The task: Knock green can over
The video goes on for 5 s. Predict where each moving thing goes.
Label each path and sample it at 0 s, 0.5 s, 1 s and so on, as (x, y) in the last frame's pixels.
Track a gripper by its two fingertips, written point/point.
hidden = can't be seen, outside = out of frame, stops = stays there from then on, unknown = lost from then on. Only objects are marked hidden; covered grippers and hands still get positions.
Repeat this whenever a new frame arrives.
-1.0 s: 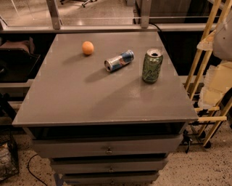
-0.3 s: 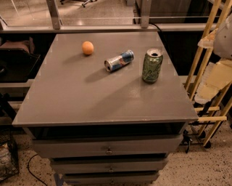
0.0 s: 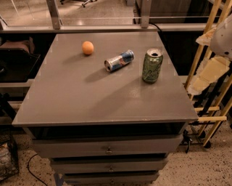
green soda can: (152, 66) (152, 66) (152, 66) (152, 66) (152, 66) (152, 66) (152, 65) (152, 64) (152, 63) (152, 59) (151, 60)
robot gripper: (190, 93)/(197, 41) (177, 86)/(190, 43) (169, 83)/(184, 46) (162, 83)/(178, 50) (156, 83)/(172, 52) (151, 82)/(165, 52) (148, 79)/(161, 53) (146, 74)/(156, 55) (145, 72)/(154, 56) (147, 69)/(151, 51) (151, 73)/(147, 52)

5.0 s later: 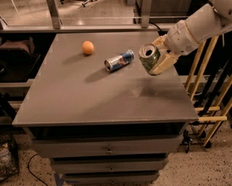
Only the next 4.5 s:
green soda can: (151, 60) (148, 67) (143, 76) (139, 81) (136, 84) (134, 86) (132, 87) (132, 87) (132, 87) (136, 90)
robot gripper: (151, 73)/(147, 52) (152, 80)/(142, 60) (149, 88)/(136, 69) (146, 93)/(132, 75) (143, 94)/(129, 77) (141, 95)/(127, 79) (138, 96)/(125, 80) (142, 97)/(123, 77) (151, 102)/(115, 69) (155, 99)/(118, 65)

